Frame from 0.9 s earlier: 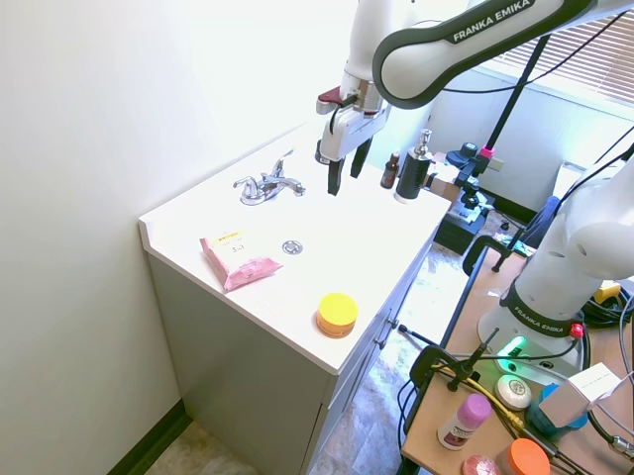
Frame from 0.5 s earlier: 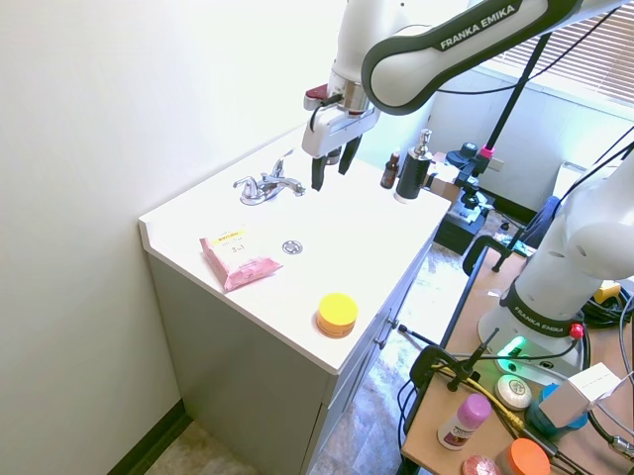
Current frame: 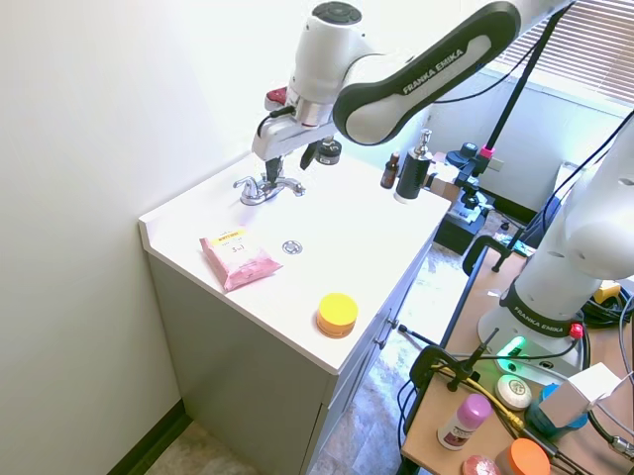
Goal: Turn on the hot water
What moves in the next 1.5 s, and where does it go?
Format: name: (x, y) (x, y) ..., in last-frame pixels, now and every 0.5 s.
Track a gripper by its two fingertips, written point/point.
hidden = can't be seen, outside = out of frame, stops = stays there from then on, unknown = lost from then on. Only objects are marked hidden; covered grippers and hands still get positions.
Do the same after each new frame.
robot gripper: (271, 183)/(303, 169) (244, 176)/(277, 163) (240, 181)/(271, 166) (252, 189)/(282, 173)

